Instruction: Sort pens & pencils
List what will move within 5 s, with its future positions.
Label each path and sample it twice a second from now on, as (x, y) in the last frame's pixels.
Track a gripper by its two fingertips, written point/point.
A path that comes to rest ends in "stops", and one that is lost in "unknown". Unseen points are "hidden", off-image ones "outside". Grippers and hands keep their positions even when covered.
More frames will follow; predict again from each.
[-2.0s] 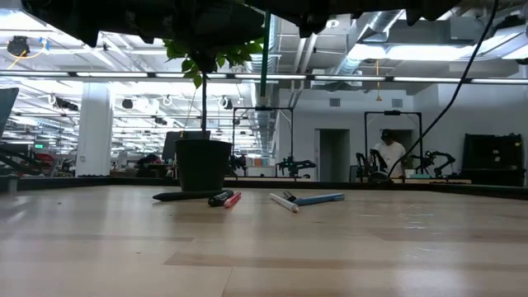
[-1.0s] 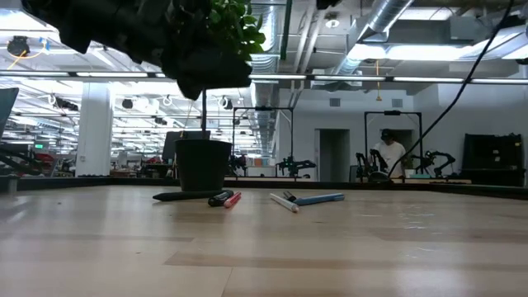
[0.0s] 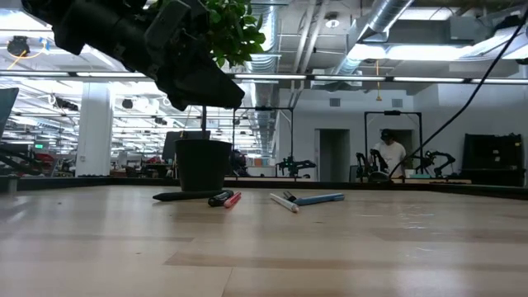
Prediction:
robot's left gripper: (239, 103)/(241, 97) (238, 103)/(241, 96) (238, 104)/(241, 97) (238, 104)/(241, 97) (238, 104)/(241, 97) (237, 106)/(241, 98) (218, 132)/(217, 126) (195, 165)/(198, 160) (195, 161)/(201, 158) (194, 157)/(202, 154) (193, 156)/(201, 154)
robot's right gripper: outside outside outside outside outside (371, 36)/(369, 39) (349, 93)/(345, 95) (331, 116)/(329, 117) (325, 112)/(323, 112) stops

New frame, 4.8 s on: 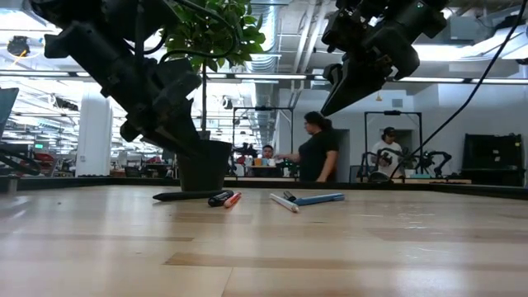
robot's left gripper: (193, 155)/(201, 153) (192, 184)/(200, 185) (201, 176)/(210, 177) (198, 180)/(208, 181) (197, 194)/(208, 196) (197, 198)/(208, 201) (194, 204)/(205, 207) (191, 205)/(202, 208) (193, 206)/(200, 208) (196, 206)/(198, 207) (197, 203)/(199, 204)

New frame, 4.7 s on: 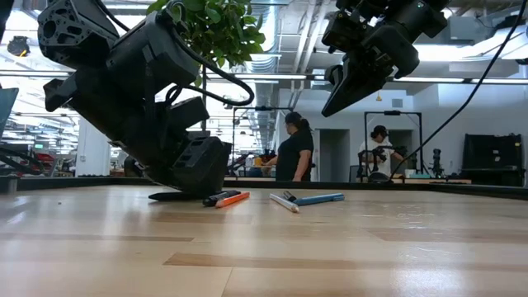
thick black pen: (186, 196) (186, 192) (186, 189) (183, 175) (168, 120) (153, 65) (122, 21) hidden hidden hidden hidden
robot's left gripper: (197, 204)/(198, 205) (198, 203)/(199, 204) (204, 195)/(205, 195) (208, 182)/(209, 182) (228, 107)/(229, 107) (193, 75)/(194, 75) (122, 24)/(121, 22) outside outside outside outside
robot's right gripper: (327, 112)/(324, 113) (327, 112)/(324, 113) (327, 112)/(324, 113) (328, 113)/(325, 114) (331, 116)/(328, 117) (332, 111)/(329, 113) (328, 106)/(325, 107) (321, 100)/(319, 101) (312, 90)/(310, 92) stops

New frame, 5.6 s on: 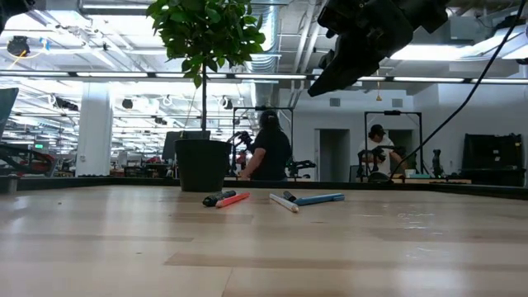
black pen with clip: (219, 198) (219, 198) (219, 198) (219, 198) (219, 198) (218, 198) (211, 198) (201, 197) (198, 197) stops
orange mechanical pencil: (233, 199) (233, 199) (233, 199) (233, 199) (233, 199) (233, 199) (239, 200) (259, 200) stops
robot's left gripper: outside (124, 57)/(126, 50) (186, 121)/(196, 120) (216, 144)/(229, 143) (219, 178)/(232, 179) (229, 186)/(243, 185) (213, 190)/(227, 191) (204, 194)/(217, 195) (191, 194)/(205, 196) (191, 203)/(205, 205) (190, 207)/(205, 209)
robot's right gripper: (313, 91)/(310, 92) (318, 97)/(316, 99) (329, 114)/(328, 115) (325, 110)/(324, 112) (321, 103)/(320, 104) (316, 91)/(315, 93) stops

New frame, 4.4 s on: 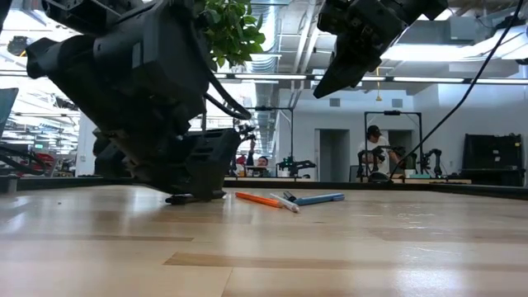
black pen with clip: (196, 197) (196, 197) (196, 197) (196, 197) (199, 197) (199, 197) (192, 189) (184, 141) (177, 48) (92, 18) hidden
robot's left gripper: (190, 204)/(205, 206) (191, 206)/(206, 207) (191, 208)/(206, 210) (196, 209)/(210, 211) (200, 208)/(208, 209) (197, 211)/(200, 212) (189, 191)/(192, 192) (197, 152)/(199, 153) (198, 52)/(200, 53) (76, 9)/(76, 7) outside
robot's right gripper: (317, 93)/(316, 95) (317, 93)/(316, 95) (316, 92)/(315, 94) (316, 92)/(316, 94) (316, 92)/(316, 94) (317, 93)/(316, 95) (318, 94)/(317, 96) (320, 96)/(320, 98) (330, 102)/(329, 104) (326, 94)/(324, 96) (316, 84)/(315, 87)

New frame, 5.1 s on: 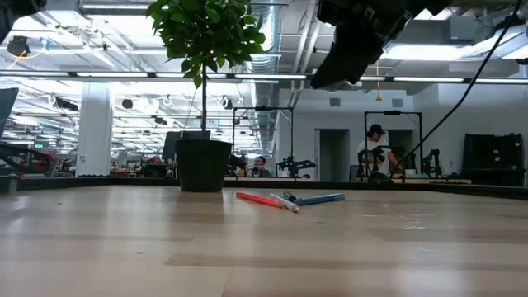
robot's left gripper: outside outside outside outside outside (113, 38)/(113, 33) (144, 55)/(144, 52) (152, 46)/(153, 43) (159, 36)/(161, 33) (159, 37)/(160, 33) (157, 40)/(158, 36)
robot's right gripper: (314, 82)/(313, 85) (309, 76)/(308, 79) (309, 76)/(308, 79) (309, 77)/(309, 80) (313, 81)/(312, 84) (323, 95)/(322, 97) (329, 116)/(326, 117) (334, 108)/(329, 110) (349, 106)/(342, 107) (342, 102)/(336, 103) (320, 144)/(314, 146)

